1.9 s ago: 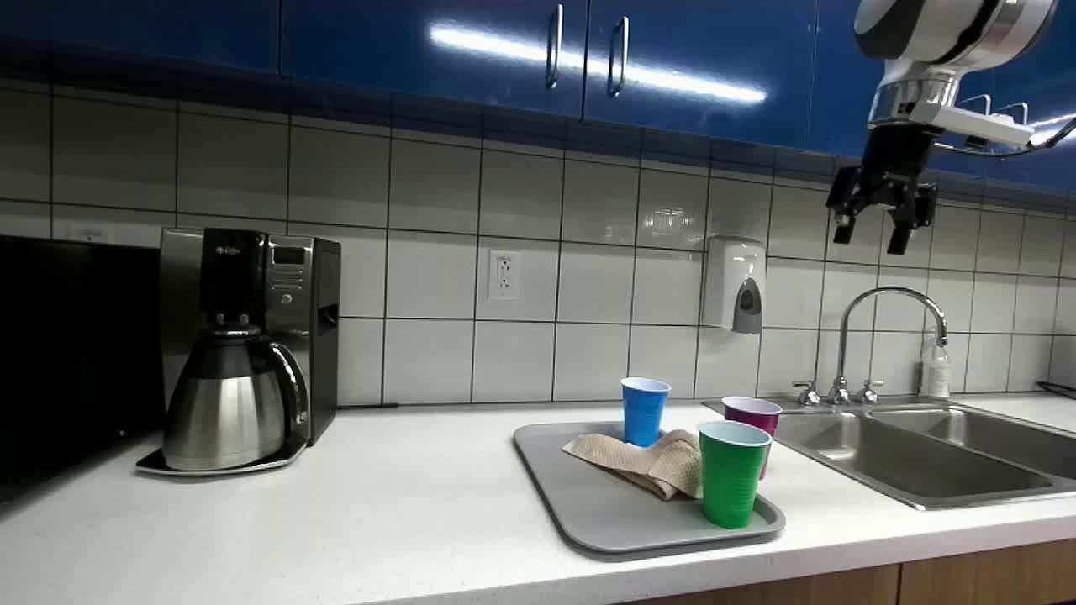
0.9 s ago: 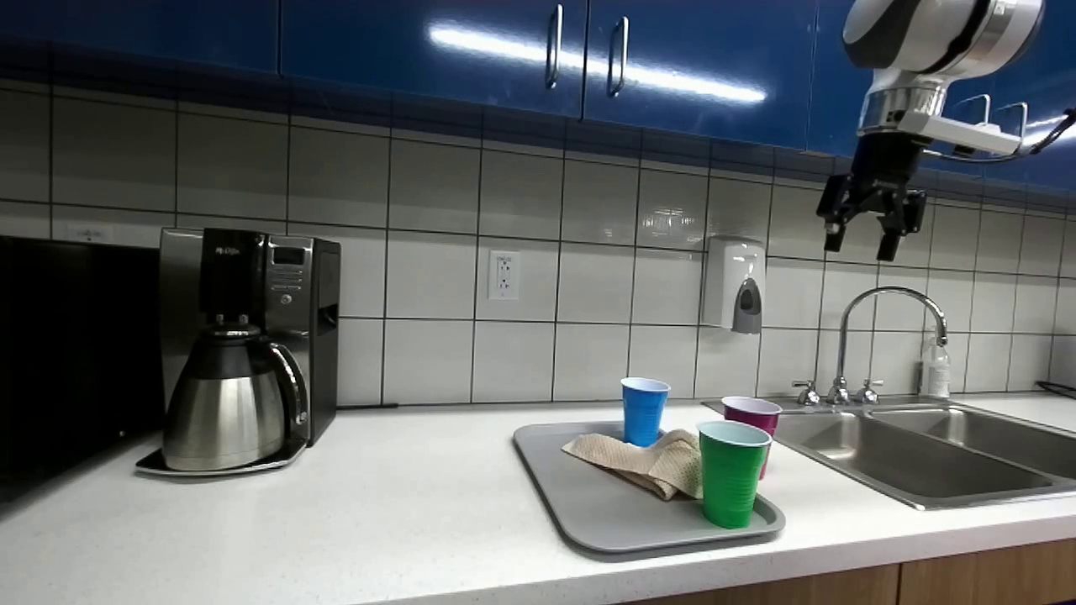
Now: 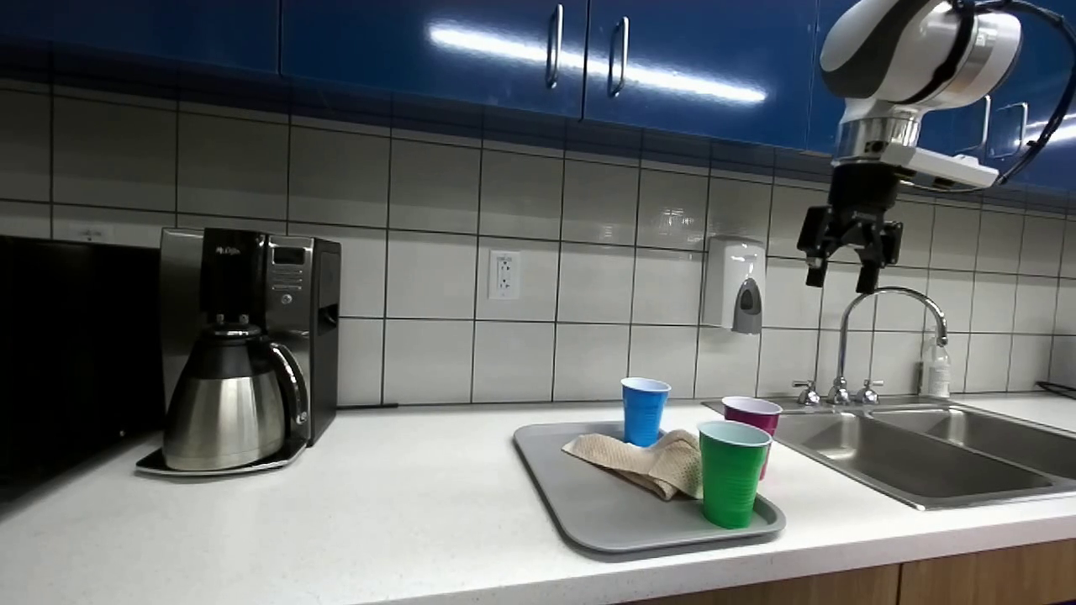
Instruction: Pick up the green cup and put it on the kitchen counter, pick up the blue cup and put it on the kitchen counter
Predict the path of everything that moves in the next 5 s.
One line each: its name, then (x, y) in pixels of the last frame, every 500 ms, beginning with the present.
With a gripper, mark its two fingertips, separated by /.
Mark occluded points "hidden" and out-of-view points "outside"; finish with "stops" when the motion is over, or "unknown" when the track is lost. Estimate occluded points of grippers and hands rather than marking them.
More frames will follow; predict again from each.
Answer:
green plastic cup: (731, 472) (731, 472) (731, 472) (731, 472) (731, 472) (731, 472) (731, 472) (734, 473) (743, 472) (742, 465) (741, 437)
gripper: (862, 293)/(818, 288) (859, 318)/(819, 314) (844, 340)/(808, 338) (822, 366)/(789, 368) (802, 396)/(770, 404) (787, 415)/(757, 426) (780, 426)/(751, 439) (773, 441)/(757, 448) (765, 443)/(763, 444) (762, 437)/(761, 437) (760, 409)/(758, 410)

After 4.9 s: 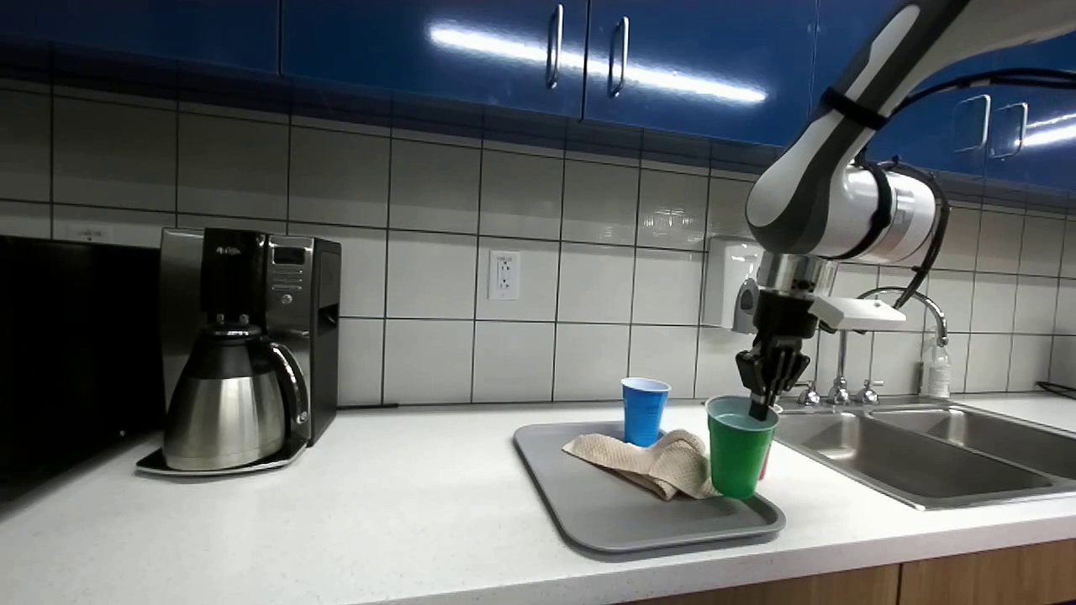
green plastic cup: (740, 445) (745, 414) (775, 403) (798, 418) (811, 441) (817, 457) (820, 462) (822, 467) stops
gripper: (760, 418)/(758, 418) (767, 389)/(765, 389) (798, 381)/(796, 381) (822, 394)/(820, 394) (837, 417)/(834, 417) (842, 432)/(839, 432) (852, 437)/(832, 437) (864, 425)/(820, 426) (860, 407)/(815, 408) (845, 382)/(802, 384) (815, 364)/(775, 367)

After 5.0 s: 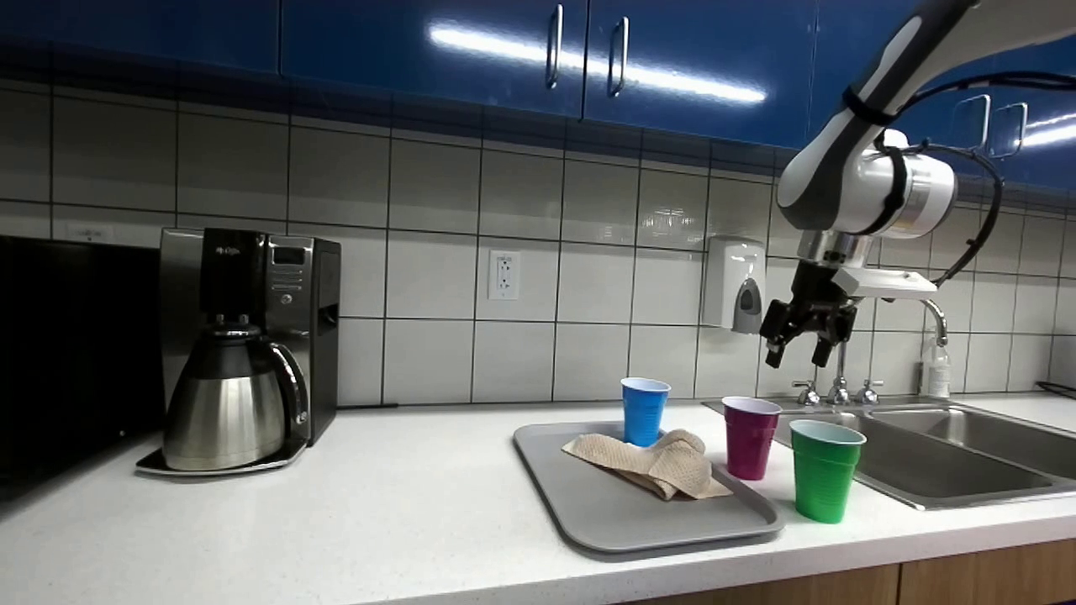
gripper: (815, 364)/(775, 367) (780, 366)/(742, 369) (746, 367)/(709, 370) (721, 367)/(686, 371) (702, 367)/(669, 371) (690, 375)/(657, 379) (688, 391)/(655, 395) (683, 396)/(654, 401) (670, 399)/(660, 401) (663, 395)/(661, 396) (663, 378)/(661, 379)

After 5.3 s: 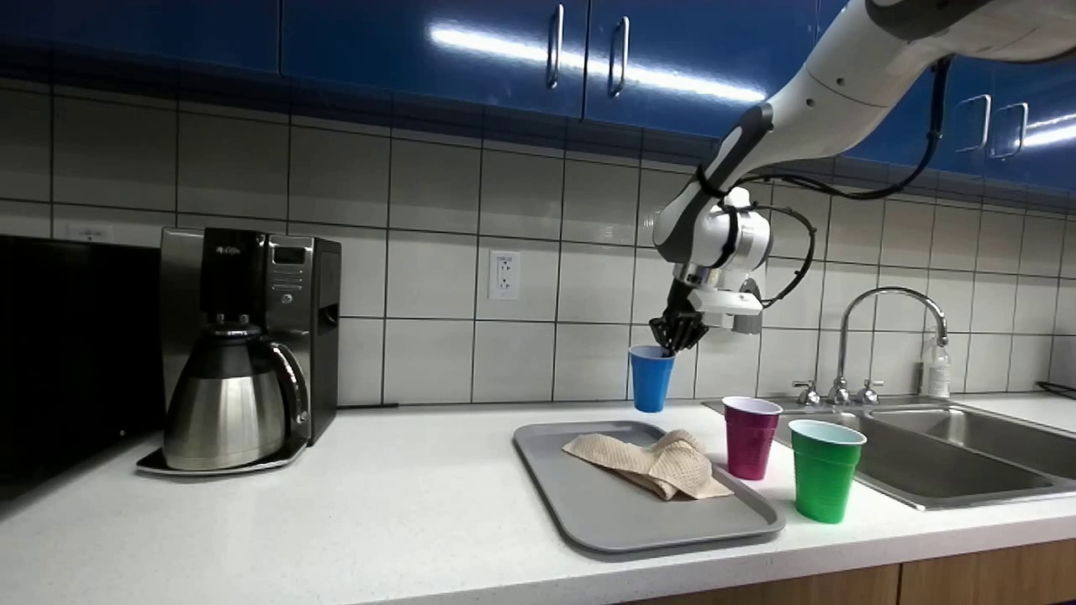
blue plastic cup: (651, 378) (677, 372) (703, 376) (718, 386) (726, 398) (734, 411) stops
gripper: (667, 364)/(666, 364) (693, 359)/(692, 359) (721, 361)/(720, 361) (739, 375)/(738, 375) (750, 392)/(748, 392) (758, 400)/(746, 400) (771, 393)/(739, 393) (775, 384)/(738, 384) (778, 365)/(740, 365) (784, 354)/(745, 354) (790, 334)/(751, 332)

